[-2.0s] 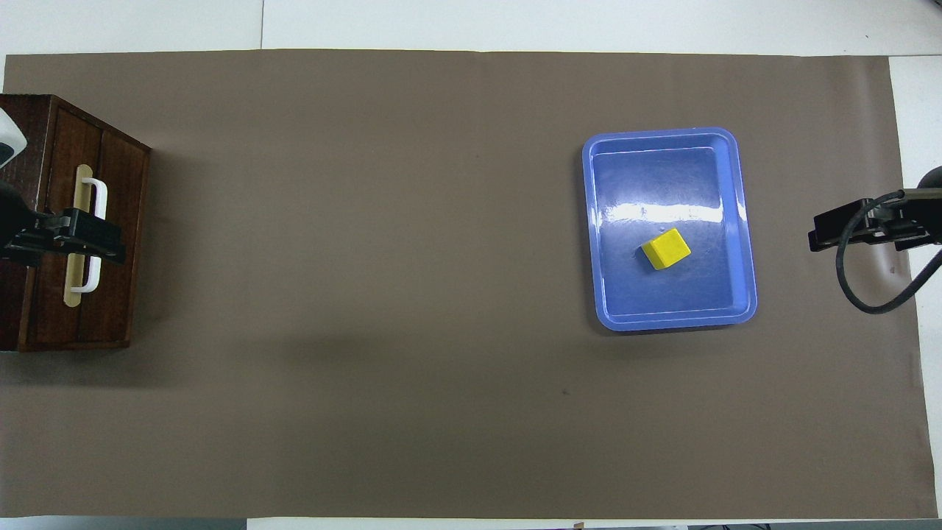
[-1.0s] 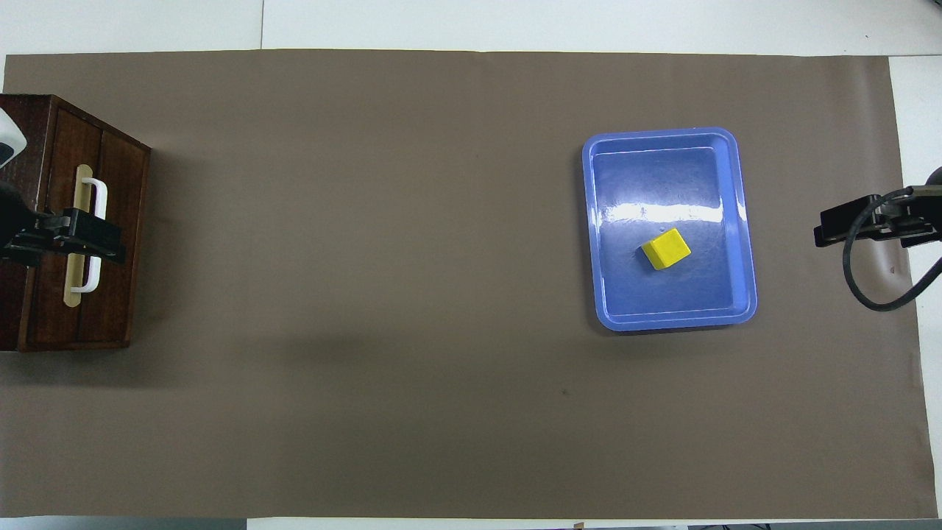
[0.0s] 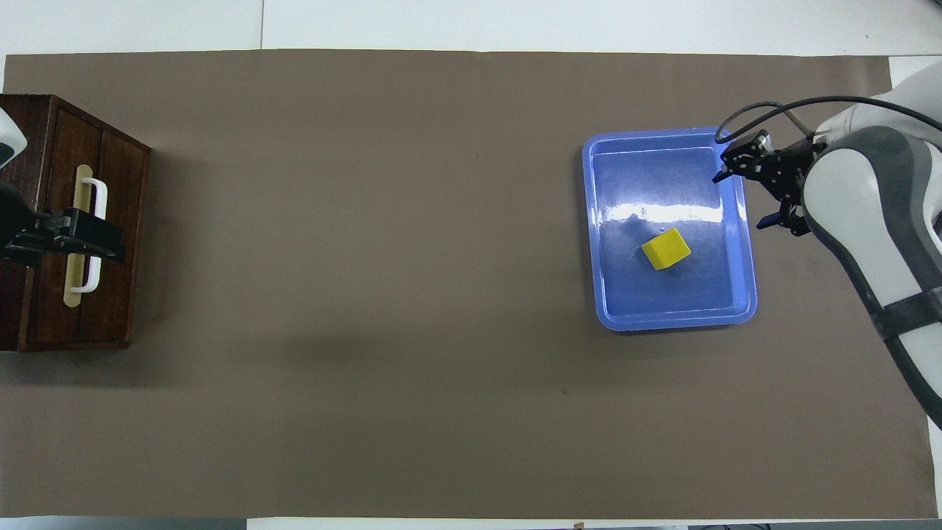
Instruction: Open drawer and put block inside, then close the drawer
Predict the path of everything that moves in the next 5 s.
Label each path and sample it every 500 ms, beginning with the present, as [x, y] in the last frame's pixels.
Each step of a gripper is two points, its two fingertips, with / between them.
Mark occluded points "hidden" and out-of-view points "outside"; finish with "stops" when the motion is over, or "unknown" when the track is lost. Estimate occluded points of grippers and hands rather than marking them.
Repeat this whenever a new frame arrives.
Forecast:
yellow block: [665, 249] [665, 249] [665, 249] [665, 249] [665, 249] [665, 249] [667, 243] [675, 221] [645, 184] [502, 216] [492, 208]
wooden drawer with white handle: [15, 225] [15, 225] [15, 225] [15, 225] [15, 225] [47, 225] [109, 225] stops
robot's left gripper: [116, 252]/[36, 255] [123, 233]/[43, 237] [135, 212]/[53, 204] [153, 213]/[83, 205] [161, 214]/[94, 206] [212, 205]/[148, 201] [267, 202]/[204, 202] [264, 199]/[201, 200] [262, 168]/[198, 195] [291, 172]/[262, 231] [361, 195]/[368, 259]
robot's right gripper: [758, 221]/[717, 179] [739, 258]/[706, 213] [714, 260]/[688, 213] [699, 265]/[673, 220] [693, 264]/[667, 220] [683, 263]/[658, 222] [677, 257]/[662, 231] [687, 226]/[674, 196] [594, 203]/[588, 169] [505, 232]/[499, 197] [500, 223]/[496, 188]

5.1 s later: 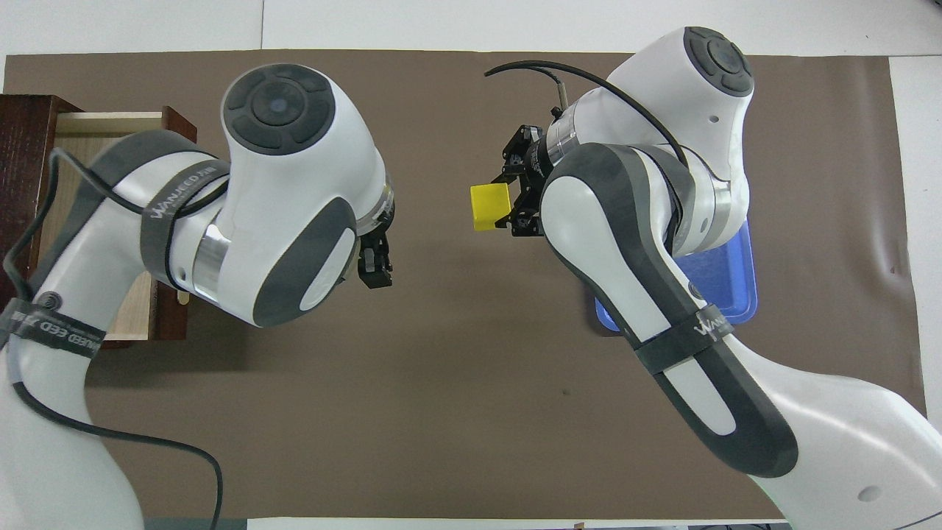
yellow block: [492, 206] [486, 203] [473, 203] [474, 203] [474, 203] [474, 203] [474, 206] [466, 204] [355, 177] [212, 162] [130, 171]
robot's left gripper: [374, 199]/[382, 263] [421, 177]/[437, 235] [439, 169]/[455, 227] [449, 176]/[463, 232] [454, 188]/[460, 224] [454, 188]/[460, 224] [455, 188]/[460, 224] [455, 187]/[458, 224] [339, 161]/[342, 199] [199, 144]/[199, 182] [95, 157]/[97, 194]
robot's right gripper: [500, 222]/[496, 187] [487, 217]/[486, 182] [478, 221]/[478, 185] [478, 221]/[477, 186] [479, 222]/[478, 186] [479, 222]/[478, 186] [482, 222]/[481, 183] [492, 221]/[492, 169] [555, 200]/[554, 146] [675, 204]/[654, 142] [790, 225]/[744, 162]

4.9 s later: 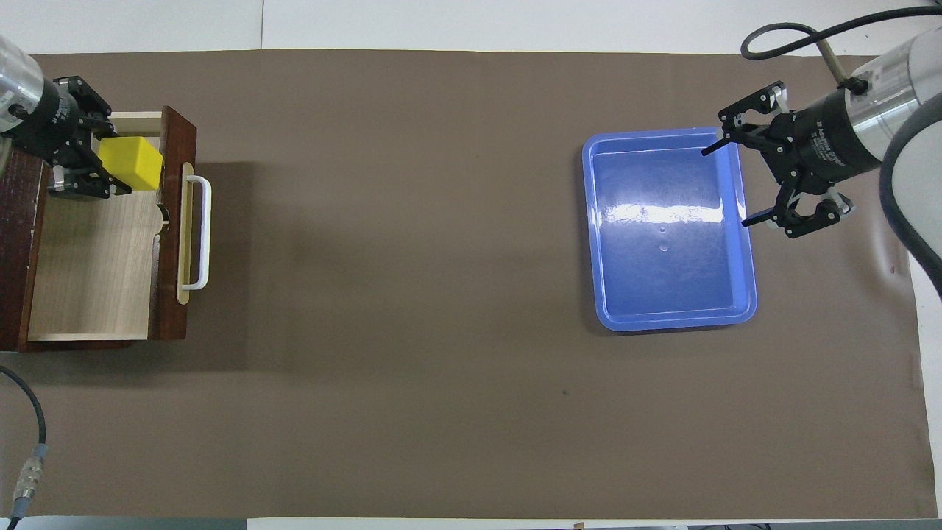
yellow block: [131, 163] [126, 219] [118, 231] [121, 237] [125, 241] [125, 241] [124, 241] [118, 241] [110, 241] hidden hidden
wooden drawer with white handle: [109, 225] [109, 225] [109, 225] [109, 225] [109, 225] [109, 225] [108, 225] [104, 225] [99, 225] [36, 225] [16, 225]
robot's left gripper: [97, 153]/[98, 191] [117, 204]/[116, 239] [109, 213]/[110, 249] [114, 218]/[114, 254] [102, 195]/[102, 256] [168, 179]/[168, 244] [206, 203]/[203, 264] [174, 206]/[170, 266] [156, 207]/[149, 267] [93, 211]/[86, 272] [64, 216]/[58, 277]
robot's right gripper: [777, 223]/[734, 160] [841, 230]/[775, 182] [851, 234]/[777, 213] [857, 235]/[782, 228] [849, 231]/[776, 225] [850, 220]/[777, 217] [850, 214]/[778, 222] stops

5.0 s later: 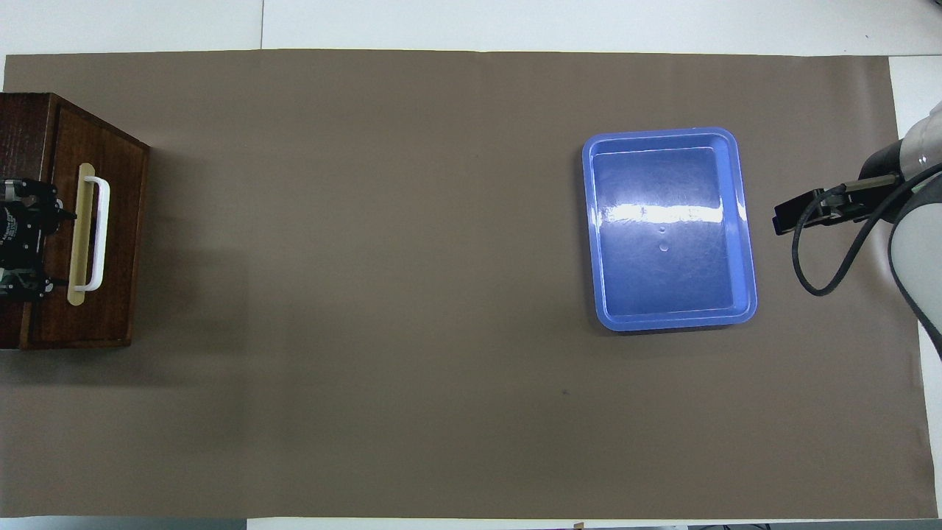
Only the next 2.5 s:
robot's left gripper: [64, 216]/[58, 277] [66, 208]/[45, 270] [121, 218]/[59, 264] [126, 240]/[48, 256] [136, 243]/[60, 245] [135, 237]/[58, 237]

